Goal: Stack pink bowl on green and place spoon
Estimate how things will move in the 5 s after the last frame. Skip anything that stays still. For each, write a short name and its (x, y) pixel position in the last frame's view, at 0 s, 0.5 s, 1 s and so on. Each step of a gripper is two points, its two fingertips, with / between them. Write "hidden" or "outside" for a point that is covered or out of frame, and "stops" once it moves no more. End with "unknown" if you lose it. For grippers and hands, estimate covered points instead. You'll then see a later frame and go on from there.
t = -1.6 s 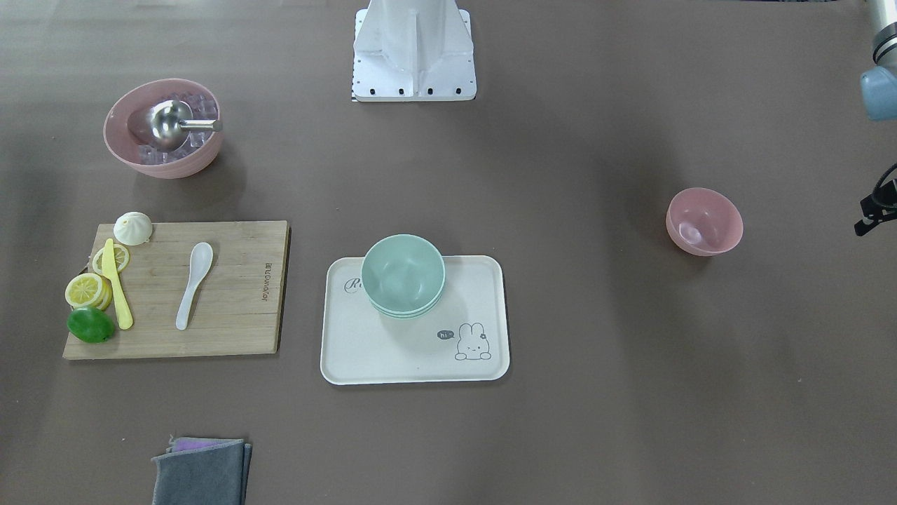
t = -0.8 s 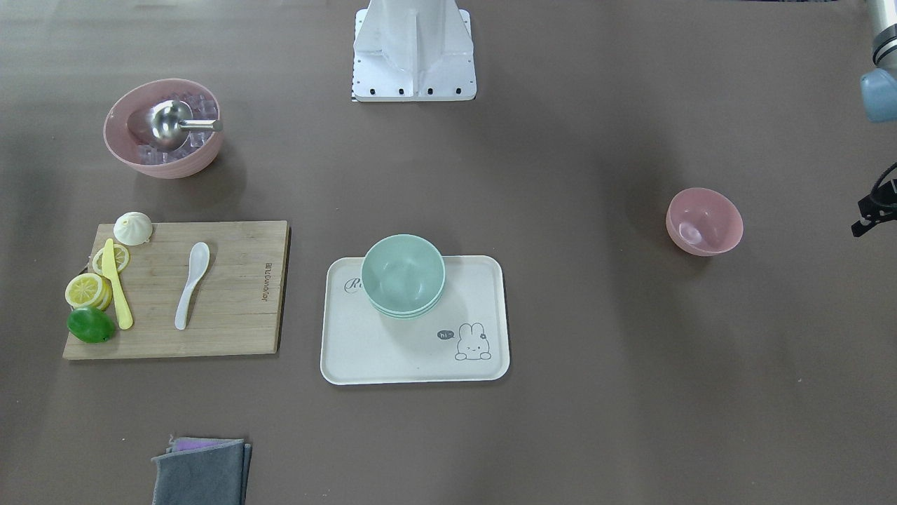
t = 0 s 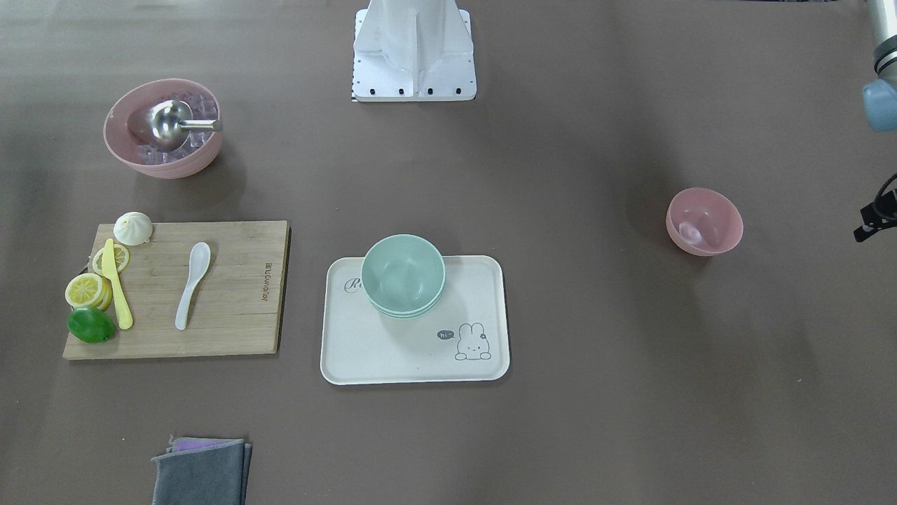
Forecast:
small pink bowl: (704, 222) (704, 222) (704, 222) (704, 222) (704, 222) (704, 222) (704, 222) (702, 221) (700, 221) (698, 221) (657, 221)
robot's left gripper: outside/(859, 238) outside/(860, 241) (895, 244)/(848, 240) (886, 244)/(842, 241) outside/(870, 242) outside/(886, 241) outside/(885, 239) outside/(875, 237) (820, 242)/(777, 230) (745, 234)/(707, 221) (708, 228)/(704, 227)
robot's right gripper: outside outside outside outside outside outside outside outside outside (13, 250)/outside (32, 252)/outside

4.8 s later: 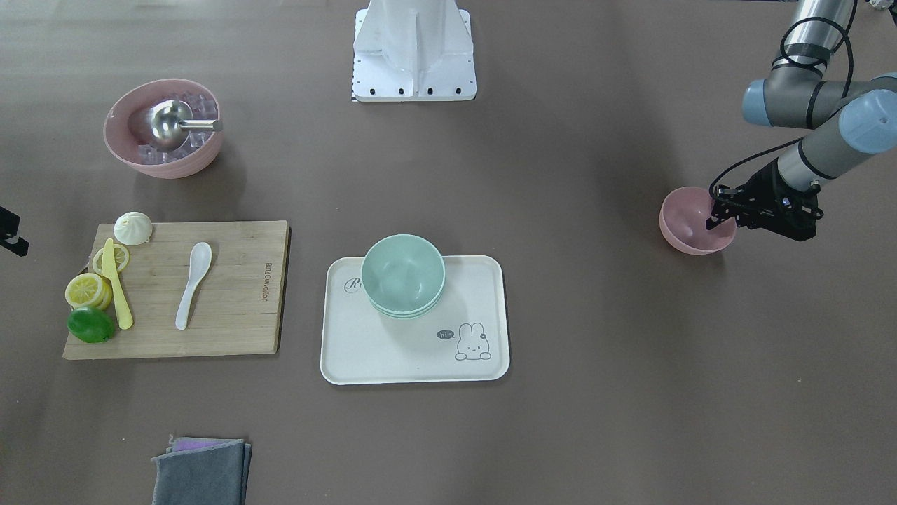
small pink bowl: (697, 220) (595, 222) (492, 224) (408, 228) (406, 243) (404, 257) (402, 271) stops
white spoon: (193, 282) (193, 282) (193, 282) (193, 282) (192, 284) (191, 285) (191, 286) (193, 287) (245, 286) (295, 285) (326, 285)
robot's left gripper: (721, 230)/(706, 224) (673, 230)/(670, 229) (538, 223)/(534, 223) (443, 236)/(439, 236) (429, 246)/(425, 246) (437, 263)/(433, 262) (459, 267)/(418, 260) (468, 268)/(415, 260) (480, 272)/(428, 263) (620, 271)/(569, 252) (674, 267)/(624, 246)
robot's right gripper: (24, 252)/outside (73, 256)/(11, 269) (181, 263)/(123, 268) (210, 283)/(155, 285) (220, 298)/(171, 297) (228, 296)/(182, 295) (216, 302)/(183, 301) (193, 303)/(189, 303) (207, 305)/(203, 305) (318, 298)/(315, 297) (389, 293)/(380, 291)

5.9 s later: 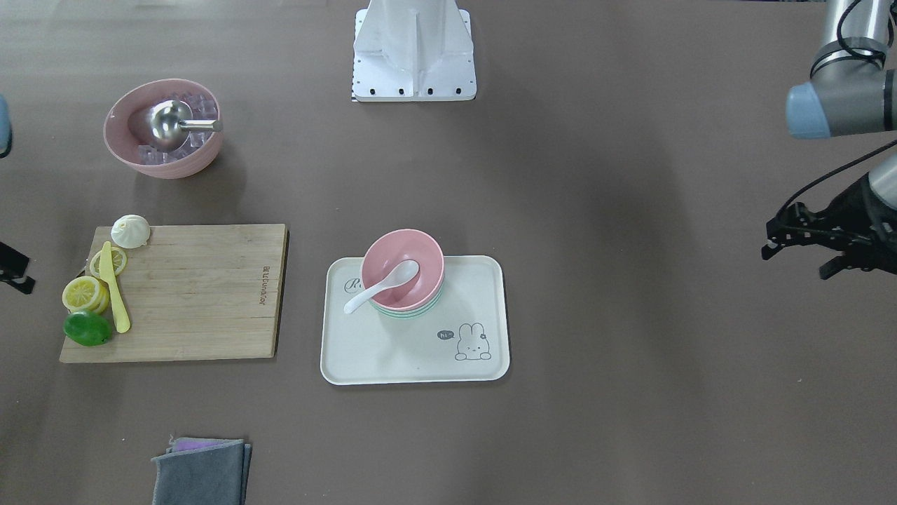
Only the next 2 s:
robot's left gripper: (816, 274)/(762, 256) (884, 255)/(829, 240) (894, 251)/(839, 237) stops
robot's right gripper: (34, 290)/outside outside stops

